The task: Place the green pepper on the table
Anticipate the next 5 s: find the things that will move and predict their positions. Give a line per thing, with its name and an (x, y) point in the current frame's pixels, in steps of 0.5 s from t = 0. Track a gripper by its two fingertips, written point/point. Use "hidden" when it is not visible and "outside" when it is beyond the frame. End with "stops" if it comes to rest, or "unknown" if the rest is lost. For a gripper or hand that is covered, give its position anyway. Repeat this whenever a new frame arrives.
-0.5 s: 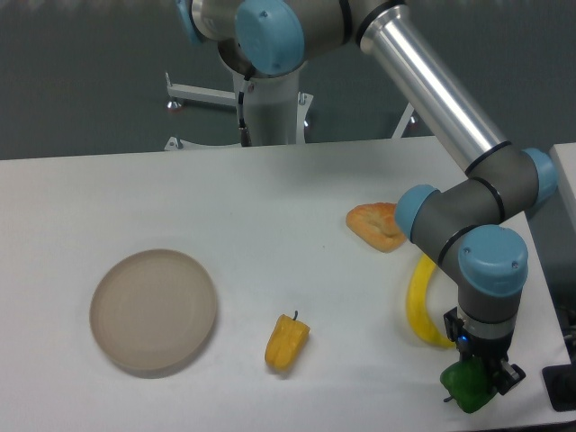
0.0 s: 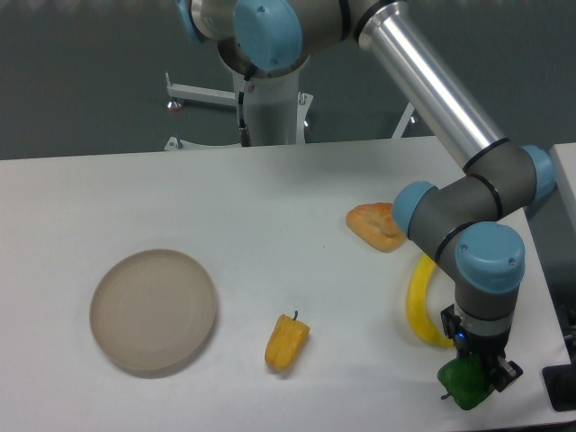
green pepper: (465, 382) (445, 359) (426, 336) (391, 293) (349, 260) (310, 257) (293, 264) (291, 267) (292, 269) stops
gripper: (483, 378)/(472, 367) (476, 369)/(466, 358) (447, 338)/(437, 327) (404, 284)/(394, 275) (359, 248)/(349, 240) (315, 253)/(305, 246) (302, 260)/(291, 253) (302, 265)/(289, 257) (304, 267)/(292, 260) (319, 273)/(284, 252) (344, 271)/(302, 248)

